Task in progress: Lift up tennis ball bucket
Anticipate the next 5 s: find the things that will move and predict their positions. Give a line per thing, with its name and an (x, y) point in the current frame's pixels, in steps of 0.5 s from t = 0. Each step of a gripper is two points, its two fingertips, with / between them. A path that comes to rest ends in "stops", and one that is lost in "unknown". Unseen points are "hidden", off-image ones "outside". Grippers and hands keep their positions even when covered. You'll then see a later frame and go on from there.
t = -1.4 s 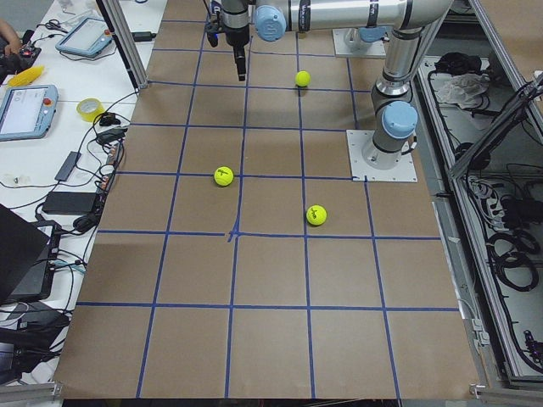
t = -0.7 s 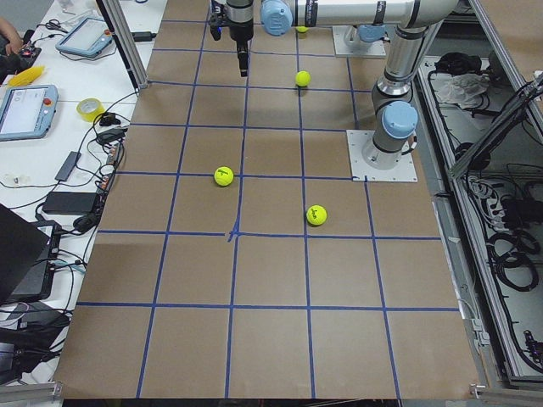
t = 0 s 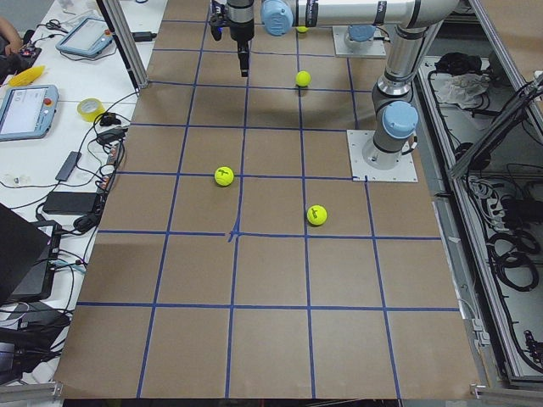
robot's left gripper: (245, 77)/(243, 61) (245, 77)/(243, 61) (245, 78)/(243, 62) (245, 78)/(243, 62) (245, 79)/(243, 63) (244, 79)/(243, 63) (245, 77)/(243, 61) (245, 79)/(243, 63) (247, 87)/(244, 71) (248, 90)/(244, 74) (247, 95)/(243, 79)
robot's right gripper: outside outside (209, 9)/outside (213, 13)/(215, 2) (215, 15)/(216, 4) (214, 13)/(215, 4) (212, 3)/outside (214, 8)/(209, 1) (220, 41)/(208, 35) (230, 65)/(217, 59) (240, 84)/(224, 80)

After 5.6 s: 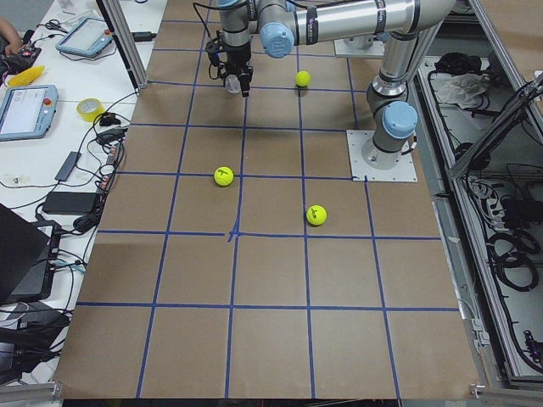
clear tennis ball can: (233, 75) (242, 90) (244, 92) (244, 92) (244, 92) (244, 92) (241, 90) (235, 85) (228, 81) (221, 81) (213, 84)
robot's left gripper: (246, 100)/(241, 83) (246, 103)/(241, 86) (246, 104)/(241, 87) (241, 108)/(238, 90) (236, 108)/(233, 87) (236, 106)/(232, 85) (242, 105)/(237, 85) (241, 97)/(239, 89) (221, 77)/(220, 75) (207, 67)/(206, 66) (206, 64)/(206, 64)
robot's right gripper: (248, 97)/(232, 96) (253, 102)/(235, 101) (245, 91)/(225, 88) (233, 50)/(214, 44) (248, 3)/outside outside outside outside outside outside outside

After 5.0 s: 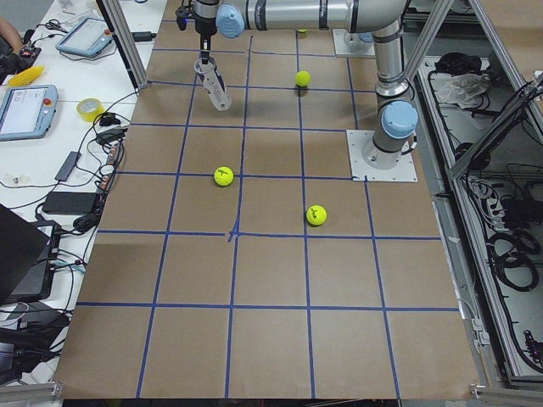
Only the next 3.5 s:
robot's left gripper: (206, 64)/(206, 64) (205, 68)/(205, 67) (210, 69)/(211, 65) (212, 64)/(214, 54) (218, 44)/(221, 30) (227, 41)/(228, 26) (240, 60)/(238, 44) (249, 68)/(246, 51)

